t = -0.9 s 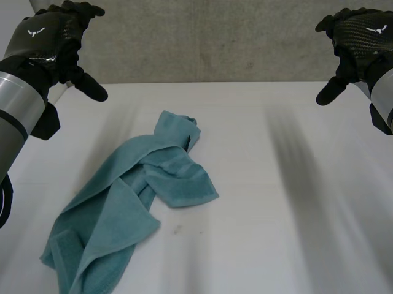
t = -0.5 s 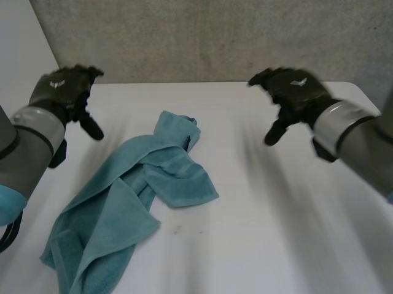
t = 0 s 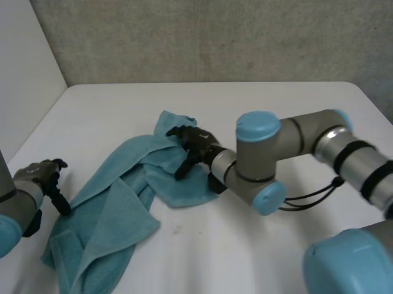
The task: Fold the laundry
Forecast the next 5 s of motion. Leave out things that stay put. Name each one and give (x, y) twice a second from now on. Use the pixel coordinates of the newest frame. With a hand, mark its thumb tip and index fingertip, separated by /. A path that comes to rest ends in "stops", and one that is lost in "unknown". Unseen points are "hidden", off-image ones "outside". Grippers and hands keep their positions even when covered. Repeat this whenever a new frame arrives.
teal towel: (126, 202) (126, 199) (168, 155) (211, 110) (232, 93) (220, 118) (208, 144) (203, 148) (210, 138) (212, 154) (224, 71)
left five-fingered robot hand: (68, 213)/(66, 165) (77, 215)/(76, 167) (95, 150)/(97, 124) (103, 97)/(107, 83) (99, 87)/(102, 73) (99, 114)/(102, 101) (98, 142)/(102, 129) (106, 166)/(107, 147) (90, 154)/(93, 140) (65, 128)/(72, 115) outside
right five-fingered robot hand: (177, 176)/(168, 134) (174, 124)/(170, 114) (249, 82)/(243, 70) (294, 61)/(287, 45) (297, 89)/(288, 68) (301, 140)/(293, 114) (306, 192)/(299, 161) (322, 159)/(319, 145) (358, 124)/(356, 115) (374, 134)/(364, 121) (379, 64)/(371, 55)

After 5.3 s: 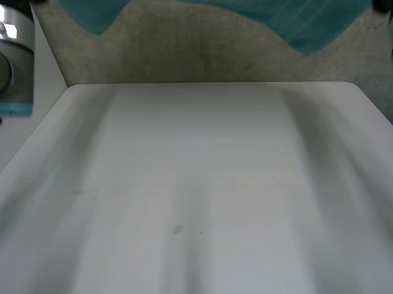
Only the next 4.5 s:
teal towel: (233, 6) (209, 141) (210, 184) (210, 164) (211, 159) (212, 160) (241, 164) (246, 166) (218, 170) (205, 172)
left five-fingered robot hand: outside (101, 153)/(106, 141) (71, 205)/(80, 195) (97, 150)/(103, 139) (100, 133)/(113, 98) (109, 157)/(122, 102) (117, 172)/(126, 113) (112, 170)/(119, 111) (111, 167)/(118, 108) (143, 174)/(156, 116)
right five-fingered robot hand: (382, 9)/(376, 3) (323, 158)/(314, 140) (372, 203)/(353, 189) (326, 151)/(315, 137) (317, 139)/(310, 105) (335, 167)/(327, 131) outside (253, 98)/(240, 73) (215, 134)/(198, 104) (241, 185)/(226, 147)

